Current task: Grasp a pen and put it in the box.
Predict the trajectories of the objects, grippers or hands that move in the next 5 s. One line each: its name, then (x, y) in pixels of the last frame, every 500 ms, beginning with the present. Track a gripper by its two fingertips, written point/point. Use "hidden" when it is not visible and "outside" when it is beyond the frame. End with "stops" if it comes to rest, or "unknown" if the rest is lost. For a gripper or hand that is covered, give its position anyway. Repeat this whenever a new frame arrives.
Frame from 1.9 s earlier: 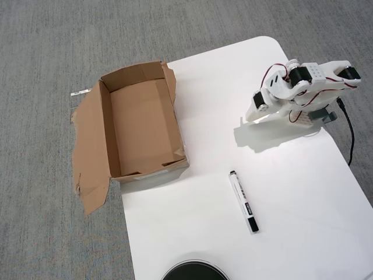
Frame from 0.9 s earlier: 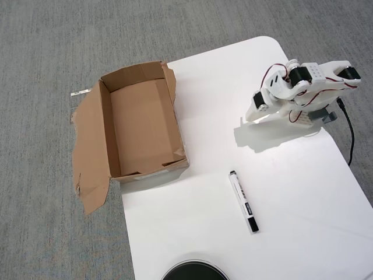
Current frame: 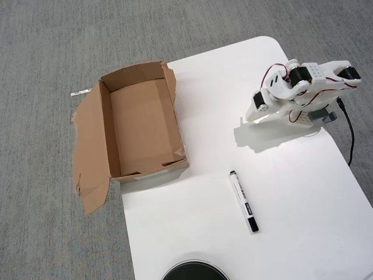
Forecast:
gripper: (247, 119)/(247, 119) (247, 119)/(247, 119) (247, 119)/(247, 119) (247, 119)/(247, 119) (246, 113)/(246, 113) (235, 102)/(235, 102) (236, 119)/(236, 119) (250, 134)/(250, 134) (257, 150)/(257, 150) (258, 159)/(258, 159) (256, 179)/(256, 179)

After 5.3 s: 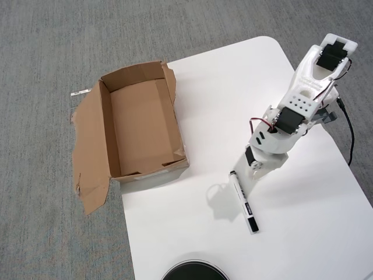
white marker pen with black cap: (244, 201) (244, 201) (244, 201) (244, 201) (244, 201) (245, 201) (245, 201) (250, 199) (250, 203) (244, 212) (214, 211)
gripper: (253, 182)/(252, 182) (251, 182)/(249, 183) (250, 187)/(241, 190) (248, 187)/(239, 189) (244, 187)/(234, 190) (248, 181)/(239, 184) (248, 181)/(238, 184) (248, 181)/(244, 182) (248, 181)/(245, 182) (238, 194)/(236, 194) (211, 192)/(208, 192)

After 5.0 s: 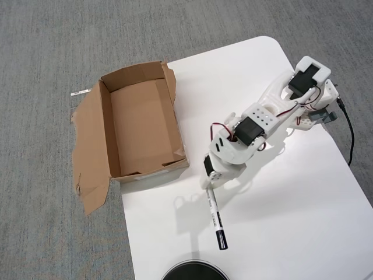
white marker pen with black cap: (214, 211) (185, 185) (157, 157) (146, 126) (147, 123) (151, 129) (154, 131) (143, 137) (128, 134) stops
gripper: (211, 192)/(208, 192) (182, 173)/(180, 172) (159, 136)/(156, 135) (151, 101)/(148, 99) (155, 110)/(152, 108) (160, 118)/(158, 117) (161, 119)/(159, 118) (161, 119)/(154, 115) (161, 121)/(154, 117) (165, 109)/(157, 105) (173, 89)/(165, 84)

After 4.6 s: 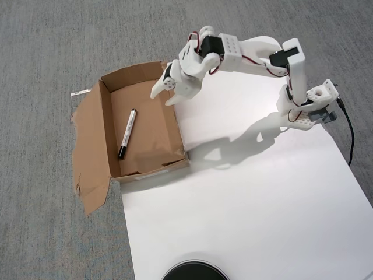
gripper: (164, 105)/(156, 101) (176, 87)/(169, 82) (188, 75)/(181, 68) (215, 80)/(209, 74) (239, 87)/(233, 82) (238, 92)/(234, 87) (239, 108)/(235, 104) (240, 117)/(235, 114) (244, 122)/(239, 120) (244, 122)/(239, 120) (245, 122)/(244, 122)

